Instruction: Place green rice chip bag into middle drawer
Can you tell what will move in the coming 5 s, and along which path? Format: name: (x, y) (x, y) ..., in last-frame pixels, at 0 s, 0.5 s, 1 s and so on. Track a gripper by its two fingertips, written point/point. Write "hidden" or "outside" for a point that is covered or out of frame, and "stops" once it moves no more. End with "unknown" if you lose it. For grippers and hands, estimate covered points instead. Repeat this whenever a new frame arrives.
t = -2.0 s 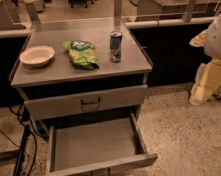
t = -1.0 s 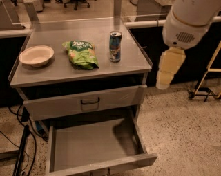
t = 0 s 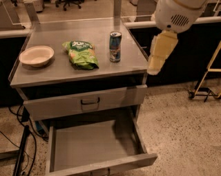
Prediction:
robot gripper: (152, 73)/(152, 19) (149, 62)/(147, 6) (136, 52)/(135, 0) (127, 49)/(123, 1) (117, 47)/(111, 2) (107, 46)/(103, 4) (103, 45)/(99, 5) (99, 48)/(96, 9) (96, 49)/(92, 11) (89, 51)/(86, 14) (83, 52)/(80, 17)

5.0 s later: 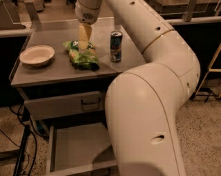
green rice chip bag: (82, 55) (82, 55) (82, 55) (82, 55) (82, 55) (81, 55) (81, 55) (81, 54) (80, 53) (79, 49) (78, 46)
robot gripper: (83, 52)/(80, 17) (82, 56)/(81, 23) (82, 58)/(82, 25) (78, 63)/(78, 31) (77, 67)/(75, 36) (76, 70)/(74, 42) (76, 70)/(74, 48) (76, 68)/(74, 56) (75, 66)/(74, 57) (75, 61)/(74, 53) (75, 56)/(74, 48)

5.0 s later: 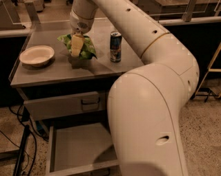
green rice chip bag: (78, 46) (77, 48) (77, 52) (75, 65) (77, 70) (79, 79) (80, 89) (84, 102) (87, 113) (89, 122) (90, 131)
robot gripper: (75, 56)/(74, 48) (73, 57)/(73, 49) (73, 62)/(73, 54) (71, 75)/(70, 66) (72, 81)/(72, 71) (73, 89)/(73, 80) (74, 99)/(74, 90) (78, 111)/(77, 102) (80, 121)/(80, 112) (83, 130)/(82, 121) (85, 139)/(84, 131)

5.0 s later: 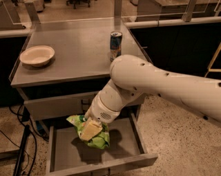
green rice chip bag: (90, 131) (92, 138) (90, 138) (89, 140) (88, 142) (90, 143) (92, 142) (92, 142) (93, 142) (93, 143) (93, 145)
robot gripper: (85, 139)/(84, 131) (86, 144)/(85, 136) (84, 144)/(84, 136) (83, 145)/(83, 138) (82, 147)/(82, 140) (84, 147)/(84, 141) (87, 145)/(86, 139) (87, 146)/(87, 140) (88, 146)/(87, 140) (88, 147)/(88, 142) (87, 150)/(87, 144)

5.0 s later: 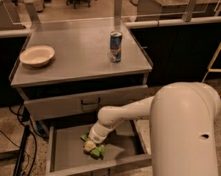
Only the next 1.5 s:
robot gripper: (87, 150)/(87, 144) (88, 151)/(88, 146) (87, 152)/(88, 145) (86, 156)/(88, 140)

